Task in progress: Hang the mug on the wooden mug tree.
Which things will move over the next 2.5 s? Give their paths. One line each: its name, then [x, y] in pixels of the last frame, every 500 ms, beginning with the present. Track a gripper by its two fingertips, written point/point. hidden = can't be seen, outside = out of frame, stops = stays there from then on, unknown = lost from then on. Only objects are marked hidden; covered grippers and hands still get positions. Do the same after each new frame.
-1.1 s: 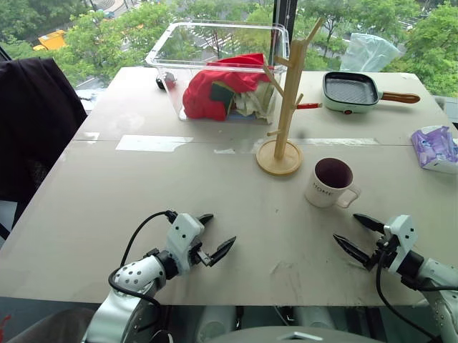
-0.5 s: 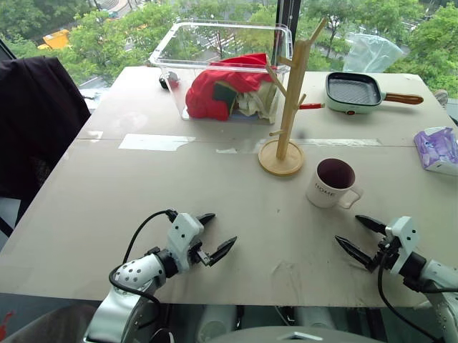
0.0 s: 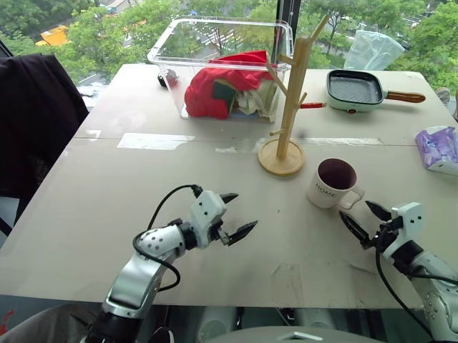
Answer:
pale pink HOME mug: [332, 184] [332, 184] [332, 192] [337, 176] [329, 148] [310, 129]
left gripper: [238, 194]/[258, 221] [265, 196]/[280, 230] [272, 192]/[285, 229] [269, 181]/[288, 213] [256, 162]/[281, 189] [236, 142]/[266, 166]
right gripper: [339, 211]/[365, 201] [338, 203]/[366, 195] [342, 203]/[356, 198] [350, 170]/[355, 165] [340, 131]/[343, 126] [318, 106]/[321, 101]

